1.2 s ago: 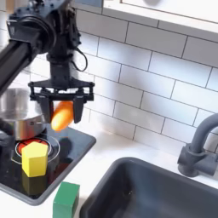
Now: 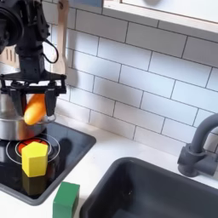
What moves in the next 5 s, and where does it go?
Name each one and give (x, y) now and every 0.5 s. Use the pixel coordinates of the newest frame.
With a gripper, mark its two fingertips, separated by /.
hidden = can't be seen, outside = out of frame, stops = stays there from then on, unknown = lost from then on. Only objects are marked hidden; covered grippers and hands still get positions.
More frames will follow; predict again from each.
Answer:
orange toy carrot: (36, 107) (30, 98) (24, 98) (21, 101) (19, 105) (19, 111) (18, 114) (17, 113) (19, 115) (24, 119) (25, 121)
steel pot: (20, 114) (20, 114) (20, 114) (20, 114) (20, 114) (20, 114) (20, 114) (20, 114) (20, 116) (26, 121) (27, 123)
gripper: (27, 109)/(46, 108) (21, 99)/(40, 98) (15, 101)/(34, 100) (11, 104)/(30, 104) (9, 109)/(27, 108) (7, 109)/(27, 109) (3, 108)/(30, 107) (4, 103)/(31, 102) (5, 118)/(31, 118) (11, 120)/(38, 120) (11, 120)/(39, 120)

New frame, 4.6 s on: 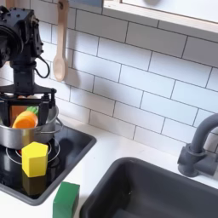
orange toy carrot: (25, 120) (25, 121) (22, 125) (22, 128) (22, 131) stops
steel pot: (27, 122) (27, 123) (26, 126) (26, 129) (25, 131) stops
yellow pentagonal block: (35, 159) (35, 159) (35, 159) (35, 162) (34, 164) stops
gripper: (11, 120)/(39, 120) (11, 120)/(39, 120) (7, 129)/(35, 129) (3, 134)/(32, 136) (3, 130)/(32, 132) (7, 110)/(36, 111) (7, 121)/(36, 122) (12, 128)/(42, 130) (16, 137)/(46, 139) (19, 153)/(51, 156) (20, 160)/(52, 165)

